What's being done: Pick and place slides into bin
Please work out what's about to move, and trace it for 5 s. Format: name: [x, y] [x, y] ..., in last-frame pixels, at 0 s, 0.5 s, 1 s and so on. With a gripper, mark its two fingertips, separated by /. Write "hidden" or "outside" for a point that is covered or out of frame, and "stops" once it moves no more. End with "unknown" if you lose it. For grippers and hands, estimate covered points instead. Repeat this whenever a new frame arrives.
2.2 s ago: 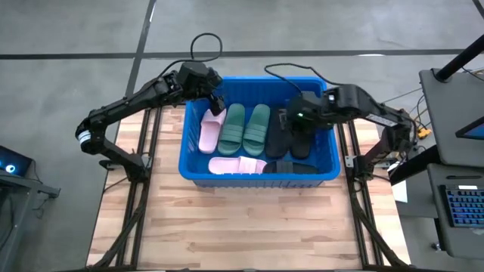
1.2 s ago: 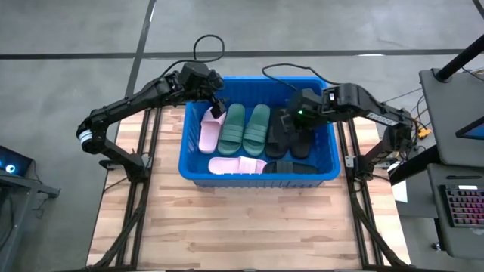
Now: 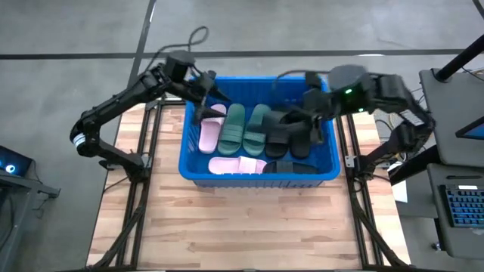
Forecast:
dark gray slide sandal: [276, 123] [272, 115] [269, 106] [265, 97] [260, 92] [255, 89] [250, 87] [252, 86] [265, 89] [280, 114] [284, 142]
robot's left gripper: [230, 101]/[227, 115] [235, 84]/[231, 99] [229, 89]/[224, 104] [230, 83]/[225, 99] [230, 84]/[223, 101] [231, 76]/[226, 92] [228, 83]/[228, 86] [228, 80]/[227, 82] [245, 93]/[245, 96] [264, 121]/[264, 124] [266, 140]/[265, 142]
robot's right gripper: [284, 117]/[284, 117] [285, 97]/[285, 96] [296, 89]/[296, 89] [279, 88]/[279, 88] [275, 83]/[275, 83] [271, 81]/[271, 81] [267, 82]/[267, 79] [281, 88]/[285, 72] [310, 74]/[322, 59] [314, 64]/[330, 54] [312, 70]/[325, 59]

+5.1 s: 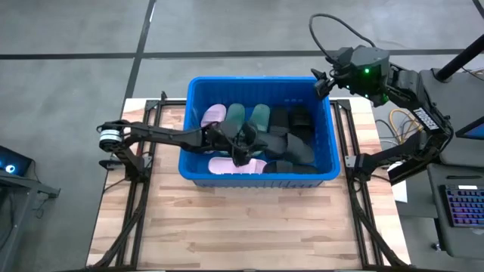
dark gray slide sandal: [284, 147] [284, 151] [290, 157] [288, 165] stops
robot's left gripper: [267, 143]/[266, 145] [271, 149]/[270, 150] [276, 155]/[275, 156] [276, 162]/[274, 166] [278, 161]/[272, 170] [271, 164]/[263, 172] [265, 147]/[259, 157] [252, 107]/[254, 118] [247, 120]/[247, 120] [234, 112]/[234, 112] [216, 110]/[216, 110]
robot's right gripper: [312, 70]/[325, 59] [311, 72]/[324, 62] [311, 74]/[323, 64] [310, 79]/[321, 68] [310, 79]/[321, 68] [311, 80]/[321, 69] [313, 83]/[323, 72] [340, 105]/[342, 101] [348, 124]/[348, 124] [336, 133]/[336, 132] [323, 142]/[323, 142]

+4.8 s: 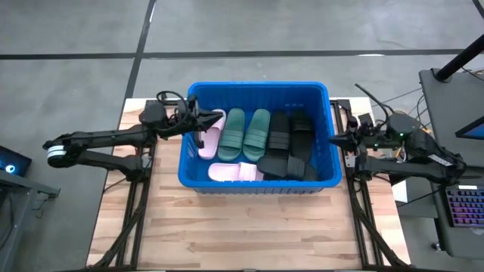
robot's left gripper: [222, 112]/[222, 112] [210, 106]/[210, 106] [197, 110]/[197, 110] [188, 118]/[188, 118] [179, 123]/[179, 123] [178, 128]/[178, 128] [188, 134]/[188, 134] [175, 131]/[175, 131] [183, 137]/[183, 137] [189, 143]/[189, 143] [192, 148]/[192, 148]
robot's right gripper: [327, 140]/[327, 140] [319, 141]/[319, 141] [319, 140]/[319, 140] [319, 140]/[319, 140] [318, 140]/[318, 140] [317, 139]/[317, 139] [321, 133]/[321, 133] stops

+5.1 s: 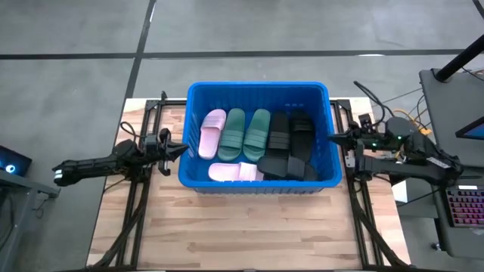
robot's right gripper: [326, 137]/[326, 137] [346, 128]/[346, 128] [328, 135]/[328, 135] [323, 139]/[323, 139] [324, 143]/[324, 143] [317, 148]/[317, 148] [315, 152]/[315, 152] stops

